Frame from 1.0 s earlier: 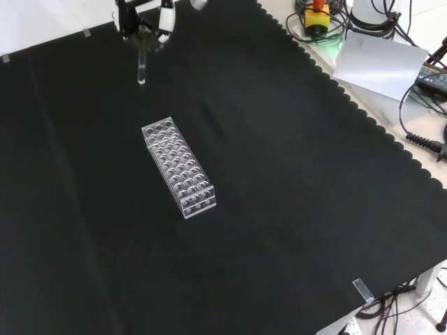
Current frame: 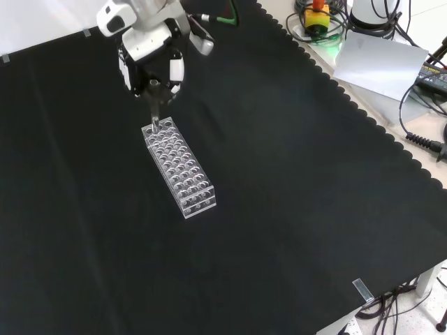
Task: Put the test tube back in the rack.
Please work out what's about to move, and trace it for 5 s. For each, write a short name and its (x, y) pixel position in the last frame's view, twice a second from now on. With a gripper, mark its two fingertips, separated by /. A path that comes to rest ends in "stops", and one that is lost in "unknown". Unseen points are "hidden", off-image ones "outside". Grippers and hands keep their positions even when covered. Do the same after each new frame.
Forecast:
clear glass test tube: (155, 107) (156, 124) (158, 129) (158, 131) (158, 134) (160, 135) (161, 141) (159, 144) (162, 148) (166, 152) (167, 156)
black and white robot gripper: (149, 96)/(163, 96) (150, 113)/(164, 112) (151, 119)/(165, 118) (150, 121)/(165, 120) (149, 124)/(164, 122) (151, 126)/(166, 124) (152, 132)/(167, 129) (149, 135)/(164, 133) (152, 140)/(167, 137) (157, 144)/(172, 141) (157, 148)/(173, 145)

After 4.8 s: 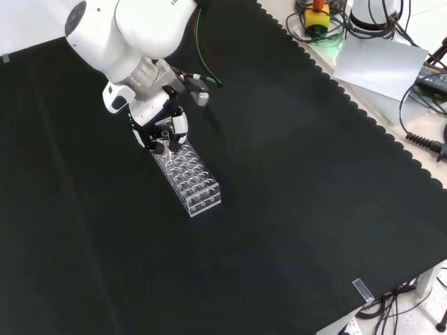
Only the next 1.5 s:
black and white robot gripper: (159, 147)/(174, 145) (155, 148)/(171, 145) (149, 140)/(170, 134) (137, 123)/(164, 117)

